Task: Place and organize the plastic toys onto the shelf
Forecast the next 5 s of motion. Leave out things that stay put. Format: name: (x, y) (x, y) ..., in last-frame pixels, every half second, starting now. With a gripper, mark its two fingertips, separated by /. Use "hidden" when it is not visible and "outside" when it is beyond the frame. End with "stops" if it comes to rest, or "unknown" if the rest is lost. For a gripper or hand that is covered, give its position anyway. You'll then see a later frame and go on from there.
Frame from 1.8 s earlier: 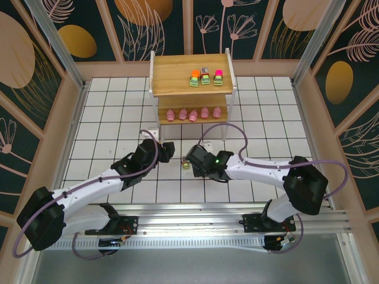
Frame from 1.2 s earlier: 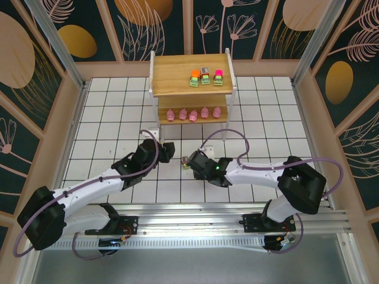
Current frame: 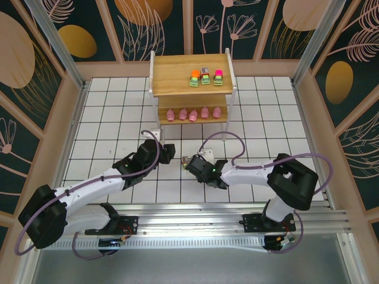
robot's left gripper: (161, 145)/(171, 145) (161, 145)/(172, 146) (165, 148)/(175, 149) (170, 151)/(180, 153) (170, 151)/(180, 153) (170, 151)/(180, 153) (170, 151)/(180, 153) (174, 154)/(184, 155) (177, 157)/(187, 157) (180, 158)/(190, 158) (179, 161)/(187, 161)
robot's right gripper: (203, 170)/(208, 170) (188, 139)/(193, 138) (178, 102)/(184, 101) (176, 81)/(182, 80) (177, 82)/(183, 81) (174, 82)/(183, 81) (172, 78)/(183, 76) (194, 98)/(206, 96) (211, 136)/(221, 134) (222, 149)/(232, 149) (223, 151)/(232, 151)

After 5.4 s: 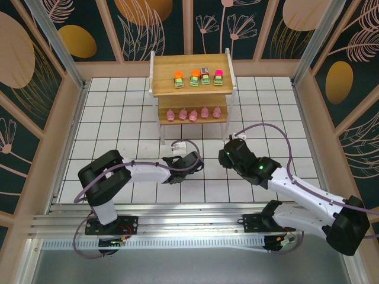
robot's left gripper: (179, 161)/(186, 161) (180, 161)/(185, 161) (180, 153)/(185, 153) (180, 136)/(185, 136) (177, 107)/(183, 108) (166, 80)/(172, 80) (159, 78)/(165, 78) (160, 78)/(165, 78) (161, 78)/(166, 78) stops
robot's right gripper: (223, 153)/(231, 153) (224, 154)/(231, 154) (225, 156)/(233, 156) (227, 157)/(235, 158) (228, 157)/(235, 158) (229, 158)/(236, 159) stops

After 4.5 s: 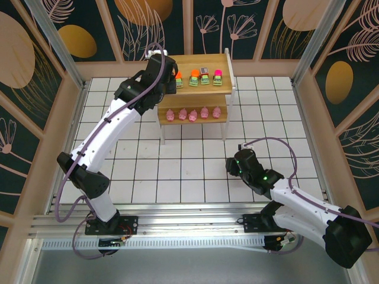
robot's left gripper: (160, 77)/(166, 77) (159, 77)/(168, 77) (158, 75)/(169, 74) (150, 68)/(165, 67) (118, 91)/(145, 88) (107, 115)/(130, 108) (111, 127)/(132, 121) (110, 128)/(132, 125) (109, 127)/(131, 126) (105, 128)/(126, 127) (104, 128)/(125, 126)
robot's right gripper: (230, 161)/(237, 162) (230, 161)/(237, 162) (230, 161)/(237, 162) (230, 159)/(239, 160) (237, 148)/(251, 152) (246, 141)/(260, 147) (247, 136)/(260, 143) (249, 128)/(264, 133) (254, 128)/(270, 131) (259, 126)/(275, 128) (256, 128)/(276, 131)

